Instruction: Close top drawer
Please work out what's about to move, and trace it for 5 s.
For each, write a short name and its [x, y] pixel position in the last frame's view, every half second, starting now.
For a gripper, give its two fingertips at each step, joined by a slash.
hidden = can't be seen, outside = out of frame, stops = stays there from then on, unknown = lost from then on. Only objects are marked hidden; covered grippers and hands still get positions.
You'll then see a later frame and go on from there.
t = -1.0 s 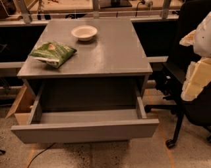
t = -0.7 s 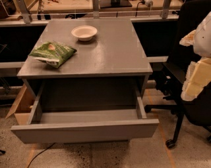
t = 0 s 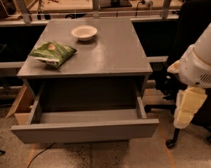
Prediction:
grey top drawer: [86, 111] [86, 111] [86, 111] [86, 111] [86, 111] [86, 111] [86, 111] [86, 111] [86, 111] [86, 106] [86, 103]
robot gripper with yellow fingers: [168, 70]/[180, 127] [159, 100]/[170, 152] [155, 128]/[160, 167] [150, 143]/[154, 167] [144, 157]/[147, 167] [143, 160]/[146, 165] [140, 159]/[143, 163] [131, 148]/[133, 152] [126, 139]/[128, 143] [121, 131]/[123, 135] [119, 126]/[121, 129]

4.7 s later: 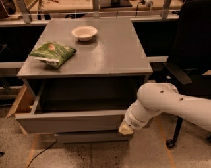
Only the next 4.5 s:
grey top drawer: [86, 105] [87, 102] [87, 100] [87, 98] [87, 98] [87, 97] [87, 95] [87, 94] stops
robot gripper with yellow fingers: [120, 129]/[122, 132] [119, 125]/[121, 128] [119, 121]/[120, 124] [119, 117]/[121, 119] [122, 112]/[123, 115] [123, 110]/[125, 113] [124, 109]/[126, 111] [125, 107]/[127, 110] stops

